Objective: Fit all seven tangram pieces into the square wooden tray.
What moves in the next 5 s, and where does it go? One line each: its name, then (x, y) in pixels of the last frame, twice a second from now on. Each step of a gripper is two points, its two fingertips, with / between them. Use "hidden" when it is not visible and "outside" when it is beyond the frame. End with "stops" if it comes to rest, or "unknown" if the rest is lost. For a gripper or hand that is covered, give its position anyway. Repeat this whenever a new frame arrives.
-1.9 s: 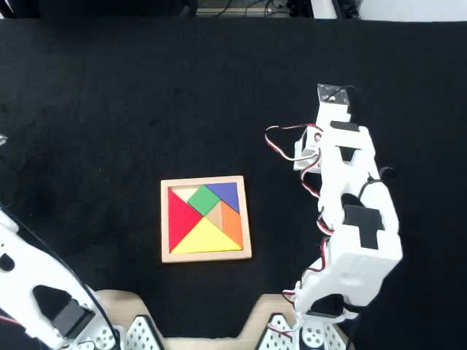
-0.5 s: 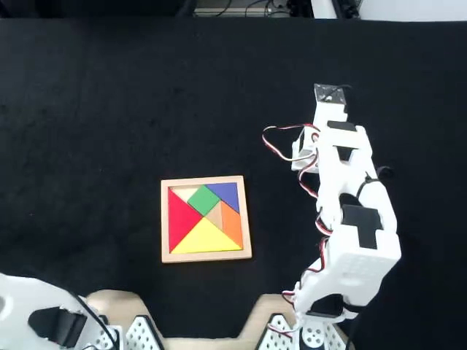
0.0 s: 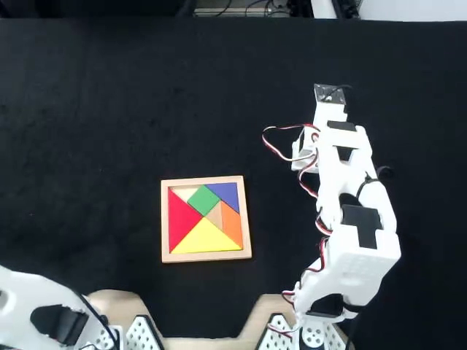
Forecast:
small blue triangle piece: hidden (2, 220) hidden hidden (43, 216) (40, 220) (36, 223) (39, 224) (46, 218) (108, 203) (166, 203)
left gripper: outside outside (60, 175)/(38, 201) (50, 190)/(31, 214) (46, 203)/(28, 224) (53, 212)/(31, 230) (59, 221)/(35, 235) (62, 224)/(37, 234) (59, 219)/(41, 227) (117, 207)/(107, 202) (171, 210)/(166, 195)
right gripper: (315, 157)/(325, 157) (315, 157)/(325, 157) (315, 157)/(325, 157) (315, 157)/(325, 157) (315, 157)/(325, 157) (314, 157)/(324, 157) (313, 157)/(323, 157) (313, 157)/(323, 157) (313, 157)/(323, 157) (326, 156)/(336, 156) (338, 155)/(348, 156)

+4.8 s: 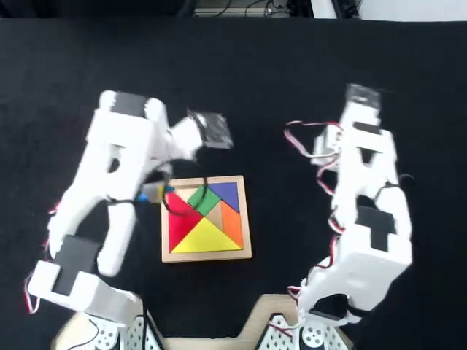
small blue triangle piece: (154, 193) (183, 218) (183, 213) (181, 213) (181, 213) hidden hidden hidden (184, 205) (196, 202) (204, 201)
left gripper: (161, 199)/(155, 185) (185, 226)/(182, 210) (182, 233)/(185, 206) (148, 211)/(152, 188) (157, 237)/(163, 217) (162, 238)/(167, 219) (166, 239)/(171, 221) (167, 232)/(171, 215) (170, 215)/(172, 205) (185, 209)/(186, 200) (195, 216)/(196, 204)

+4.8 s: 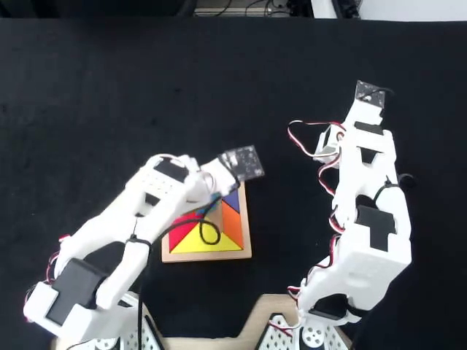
small blue triangle piece: (204, 204) (203, 195) hidden hidden (204, 189) (204, 189) (204, 189) (203, 190) (198, 190) (184, 191) (185, 191)
left gripper: (194, 209)/(194, 200) (195, 227)/(198, 210) (195, 231)/(199, 212) (190, 223)/(194, 205) (165, 224)/(166, 208) (127, 232)/(117, 223) (108, 232)/(93, 229) (110, 231)/(95, 227) (116, 232)/(100, 227) stops
right gripper: (336, 155)/(347, 157) (336, 155)/(347, 157) (336, 155)/(347, 157) (336, 155)/(347, 157) (336, 155)/(347, 157) (313, 155)/(323, 154) (260, 169)/(269, 165) (222, 187)/(229, 182) (210, 190)/(217, 184) (195, 190)/(201, 185) (194, 187)/(200, 182)

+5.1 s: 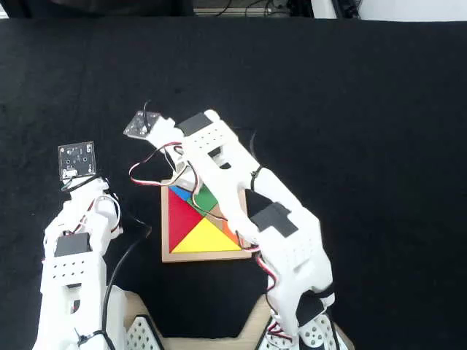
small blue triangle piece: (185, 191) (185, 191) (185, 191) (185, 191) (185, 191) (185, 191) (185, 191) (185, 191) hidden hidden (190, 177)
square wooden tangram tray: (206, 219) (206, 219) (206, 219) (206, 219) (206, 219) (206, 219) (206, 219) (206, 219) (206, 214) (206, 208) (206, 207)
left gripper: (116, 232)/(100, 227) (116, 232)/(100, 227) (97, 227)/(82, 228) (97, 227)/(82, 228) (97, 227)/(82, 228) (97, 227)/(82, 228) (97, 227)/(82, 228) (97, 227)/(82, 228) (97, 227)/(82, 228) (97, 227)/(82, 228) (113, 230)/(97, 227)
right gripper: (193, 186)/(200, 181) (200, 179)/(207, 173) (203, 257)/(205, 248) (200, 268)/(202, 259) (199, 270)/(200, 261) (195, 270)/(196, 262) (195, 269)/(197, 261) (195, 267)/(197, 260) (192, 257)/(195, 251) (190, 243)/(194, 238) (235, 174)/(243, 167)

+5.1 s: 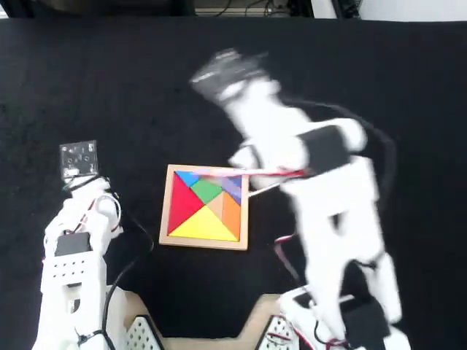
left gripper: (117, 231)/(101, 227) (69, 161)/(57, 167) (84, 163)/(72, 168) (117, 174)/(105, 182) (155, 207)/(141, 216) (149, 230)/(134, 234) (137, 227)/(123, 233) stops
right gripper: (247, 157)/(255, 149) (320, 172)/(332, 169) (307, 168)/(317, 166) (297, 171)/(306, 169) (293, 201)/(302, 201) (293, 236)/(302, 235) stops

